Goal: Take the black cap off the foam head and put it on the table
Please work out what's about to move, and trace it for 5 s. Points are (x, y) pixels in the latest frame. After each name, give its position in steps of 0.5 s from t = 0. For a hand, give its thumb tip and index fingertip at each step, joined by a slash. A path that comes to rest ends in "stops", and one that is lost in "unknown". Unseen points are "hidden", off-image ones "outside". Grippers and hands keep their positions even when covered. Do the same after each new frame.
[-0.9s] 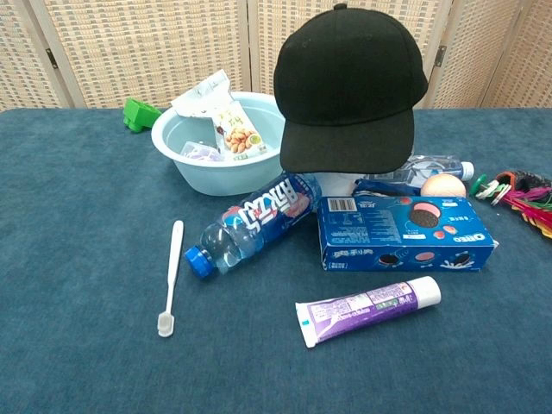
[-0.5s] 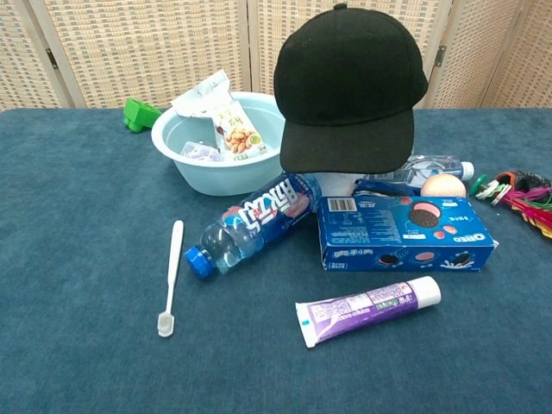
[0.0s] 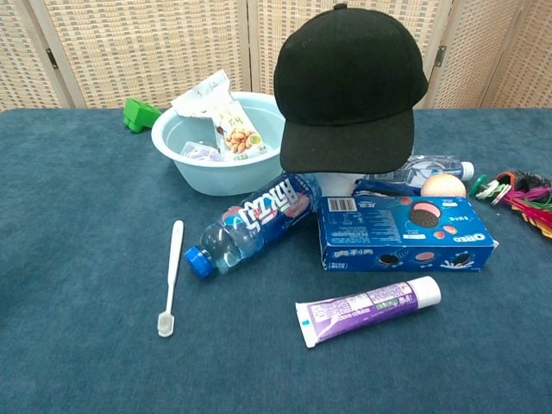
black baseball cap: (349, 91) (349, 91) (349, 91) (349, 91) (349, 90) (347, 88) (345, 79) (345, 48) (336, 39) (295, 26) (177, 9)
robot hand: outside (106, 200)/(155, 137) (216, 201)/(267, 134) (286, 193)/(332, 135) (320, 187)/(358, 141) (329, 172)/(356, 136) (329, 145)/(349, 119) (316, 89)/(329, 71) (311, 23)/(312, 0) outside outside

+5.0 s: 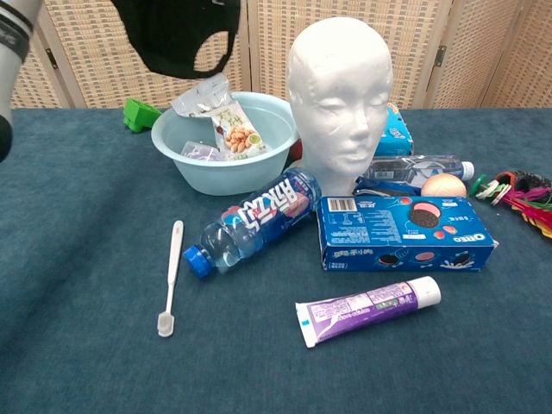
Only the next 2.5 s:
black baseball cap: (177, 9) (66, 36) (62, 108) (91, 149) (93, 173) (90, 188)
robot hand: outside outside outside (70, 173)/(82, 163) (36, 228)/(91, 141) (0, 226)/(3, 142)

